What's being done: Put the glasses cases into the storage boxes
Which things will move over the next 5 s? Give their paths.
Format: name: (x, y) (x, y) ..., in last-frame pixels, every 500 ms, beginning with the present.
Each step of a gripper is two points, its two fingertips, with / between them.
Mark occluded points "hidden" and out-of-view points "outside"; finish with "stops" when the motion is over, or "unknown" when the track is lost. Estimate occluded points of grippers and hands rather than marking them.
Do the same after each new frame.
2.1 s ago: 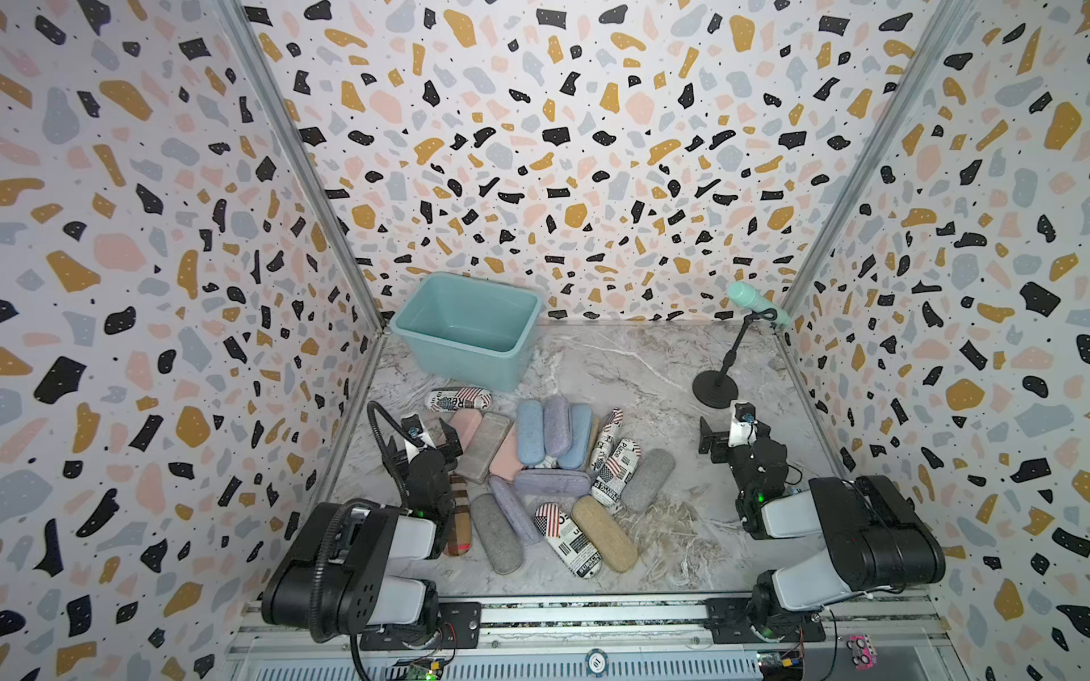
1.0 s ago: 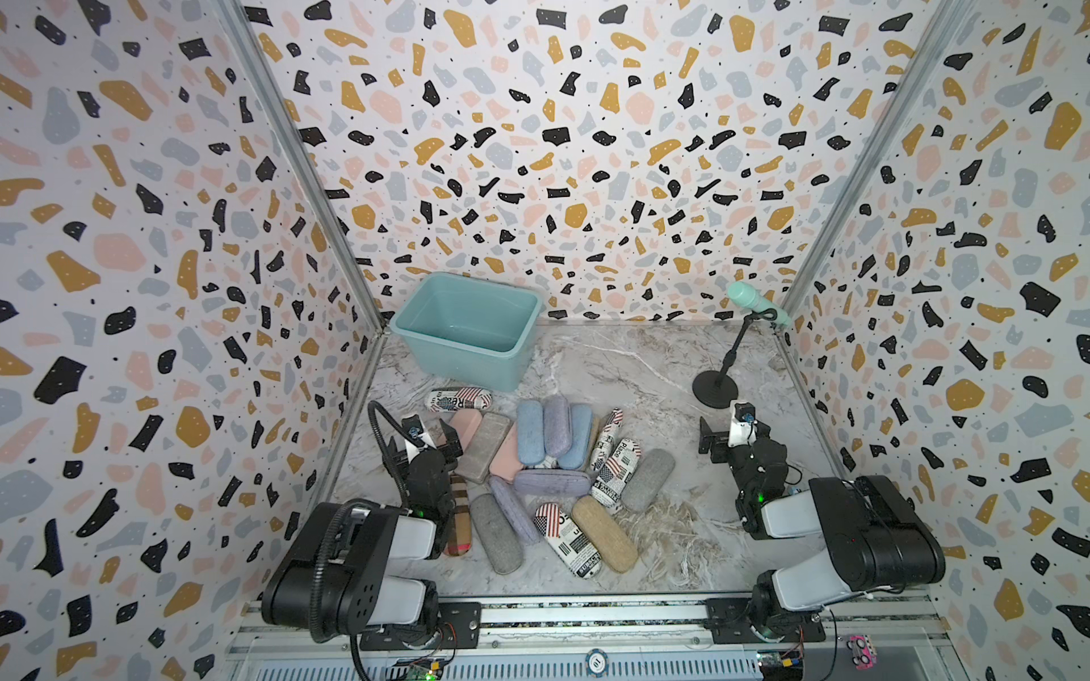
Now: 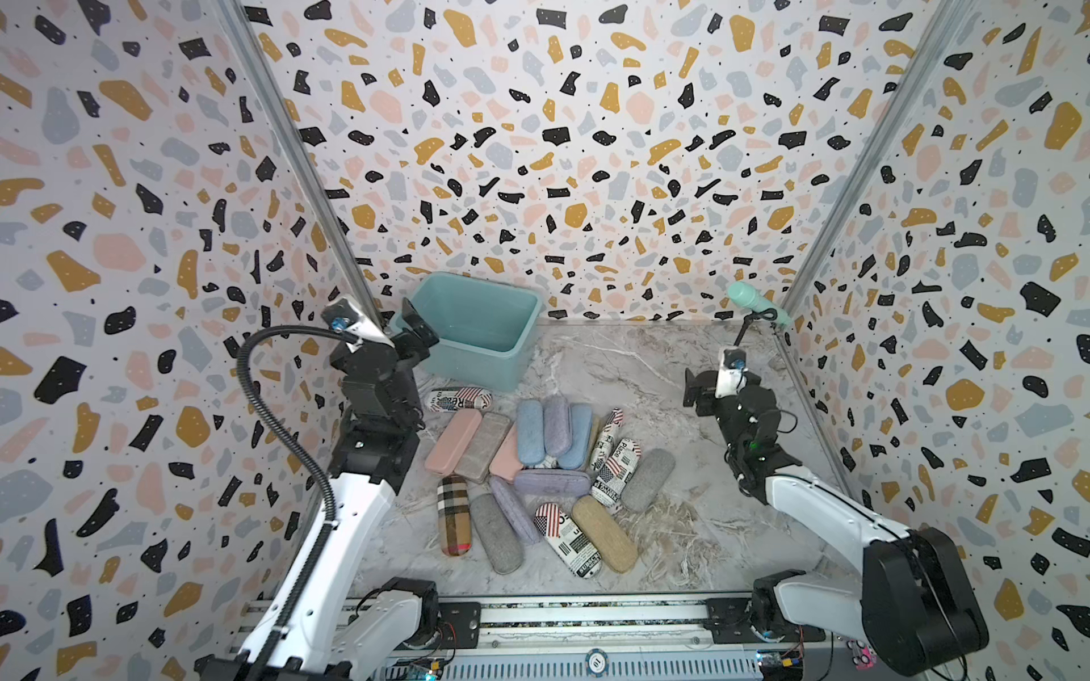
teal storage box: (468, 329) (468, 329) (468, 329) (487, 332) (524, 339) (565, 338) (588, 342) (588, 342) (588, 342) (587, 342) (577, 330)
robot's left gripper: (356, 330)/(407, 303) (386, 355)/(423, 327) (432, 357)/(461, 332) (452, 352)/(467, 337) (473, 341)/(479, 336) (526, 338)/(530, 335) (541, 342)/(550, 338) (509, 329)/(542, 317) (506, 323)/(537, 313) (537, 338)/(554, 335) (544, 325)/(549, 324)
robot's right gripper: (690, 369)/(734, 366) (687, 374)/(716, 379) (681, 381)/(710, 386) (682, 383)/(708, 388) (682, 385)/(709, 390) (683, 384)/(710, 389) (683, 386)/(711, 392) (663, 412)/(693, 418) (645, 438)/(676, 442) (654, 429)/(685, 432) (657, 420)/(688, 422)

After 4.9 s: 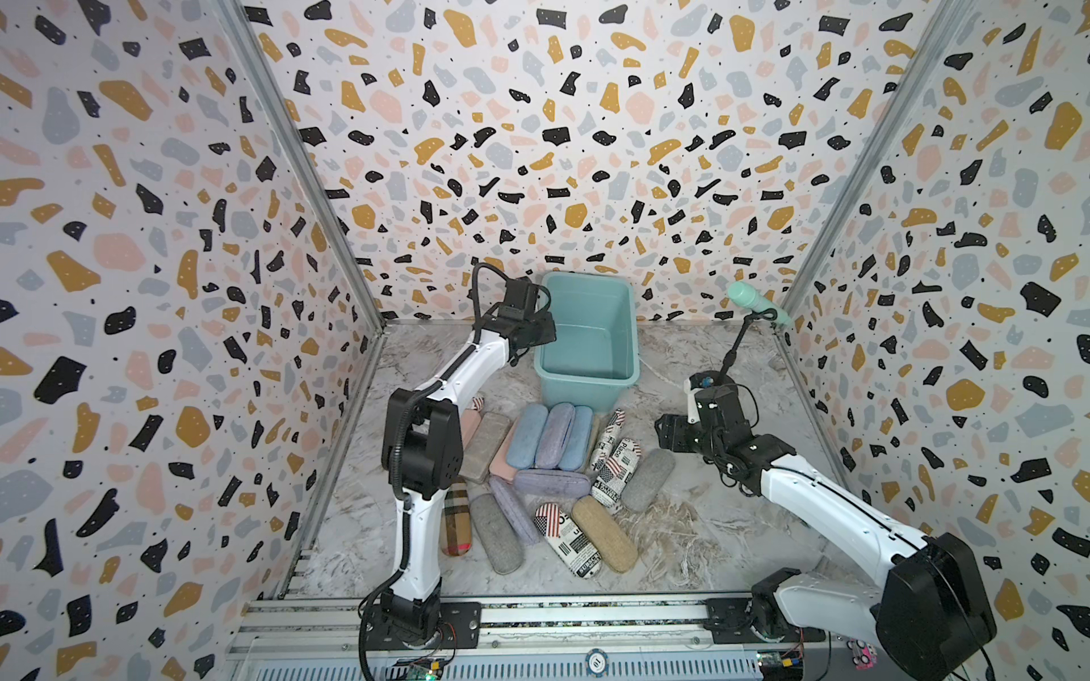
teal storage box: (586, 337) (516, 286) (390, 385) (374, 452) (358, 471) (349, 482) (352, 487) (366, 472) (381, 457) stops
pink glasses case: (453, 441) (453, 441) (453, 441) (453, 441) (453, 441) (453, 441) (454, 440) (462, 432) (469, 425) stops
robot's left gripper: (546, 330)/(551, 329) (466, 293)/(472, 291) (326, 394)/(334, 390) (328, 466)/(336, 462) (318, 486)/(353, 463) (319, 454)/(360, 427) (383, 434)/(409, 422) (426, 425)/(432, 423) (459, 416)/(465, 415) (435, 422)/(466, 416) (513, 390)/(544, 392)

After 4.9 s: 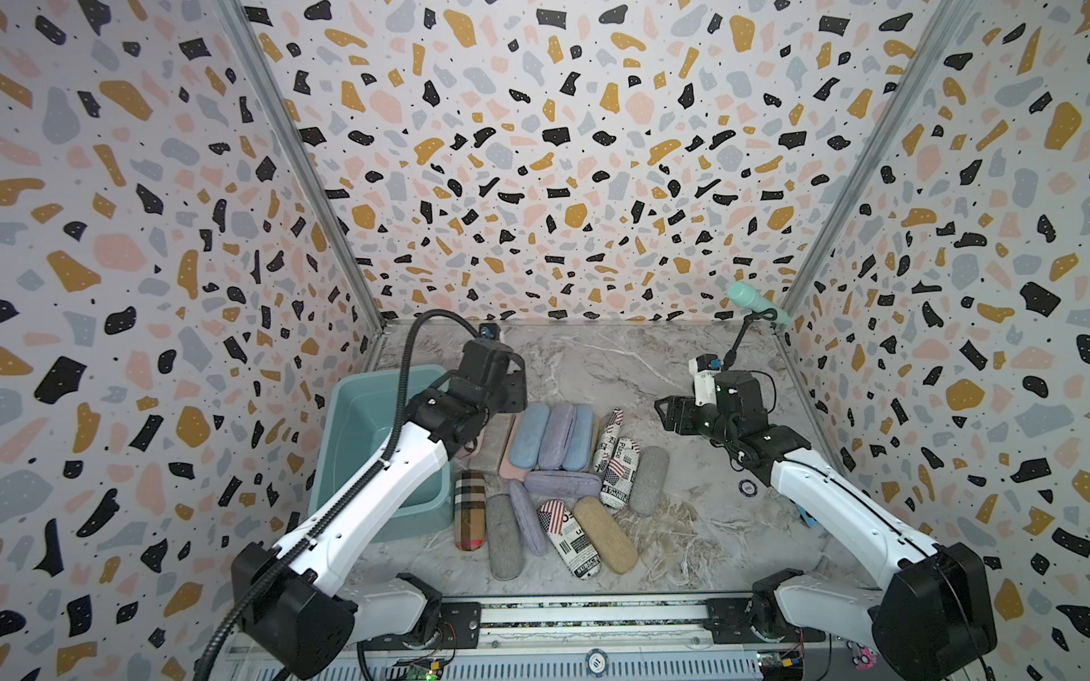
light blue glasses case: (530, 436) (530, 436) (529, 436) (529, 436) (528, 436) hidden hidden hidden hidden (424, 432) (427, 435)
robot's left gripper: (491, 382)/(522, 381) (544, 429)/(571, 432) (503, 412)/(532, 412) (507, 430)/(537, 434) (508, 435)/(536, 442) (511, 428)/(536, 433) (497, 375)/(526, 378) (398, 384)/(431, 379) (391, 419)/(420, 411) (405, 432)/(432, 426) (414, 438)/(441, 431)

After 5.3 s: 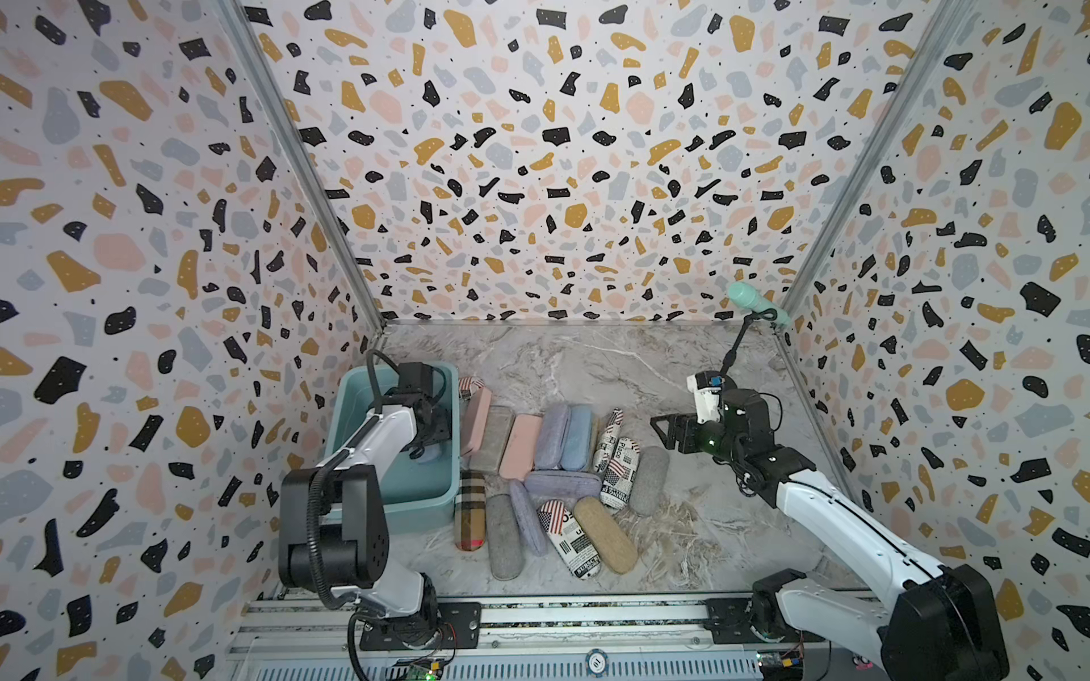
robot's left gripper: (414, 440)/(444, 432) (399, 402)/(433, 393) (426, 334)/(448, 325) (543, 370)/(570, 370) (533, 414)/(558, 416) (535, 422)/(559, 424) (544, 426)/(568, 430) (537, 424)/(566, 429) (536, 430)/(567, 438) (534, 443)/(562, 450) (537, 442)/(561, 447)
robot's right gripper: (652, 420)/(677, 418) (652, 421)/(677, 420) (656, 415)/(685, 415) (641, 433)/(666, 431) (630, 431)/(657, 429) stops

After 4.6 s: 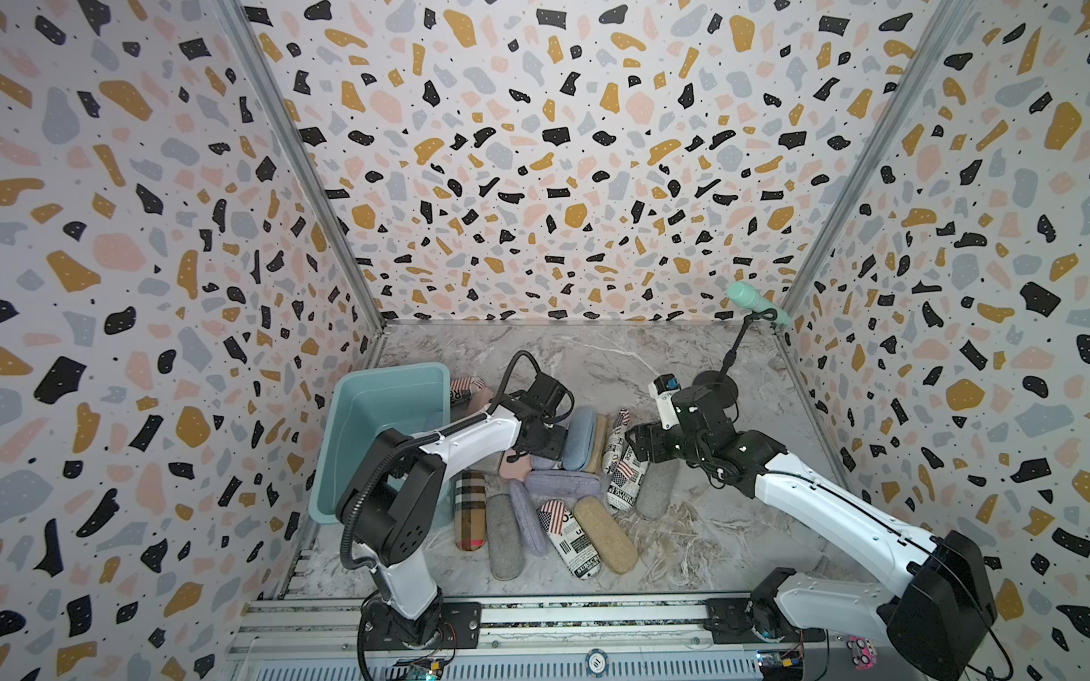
lavender glasses case: (548, 438) (548, 434) hidden hidden hidden (428, 435) (417, 446) (409, 451) stops
robot's left gripper: (535, 444)/(561, 450) (536, 439)/(560, 445) (484, 379)/(513, 380) (386, 410)/(416, 402) (409, 433)/(437, 427) (413, 435)/(445, 428) (402, 396)/(437, 387) (485, 392)/(518, 392) (506, 435)/(533, 438) (506, 444)/(535, 449) (509, 447)/(538, 453)

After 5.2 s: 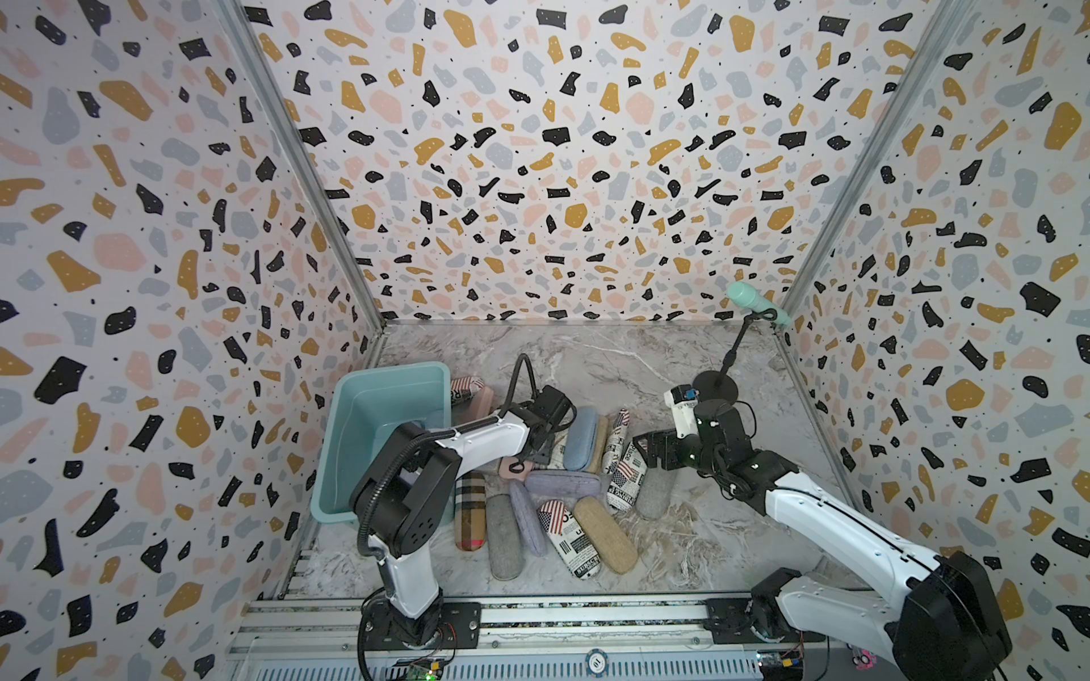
cream map-print glasses case: (557, 443) (561, 443) (564, 443) (566, 443) (568, 439) (562, 429) hidden hidden hidden (425, 442) (422, 448)
robot's left gripper: (511, 445)/(541, 452) (533, 425)/(560, 430) (536, 419)/(566, 424) (552, 449)/(580, 459) (550, 449)/(573, 457) (548, 412)/(574, 417) (452, 381)/(483, 379) (393, 446)/(423, 438) (403, 445)/(431, 438) (405, 446)/(439, 438) (411, 392)/(445, 383)

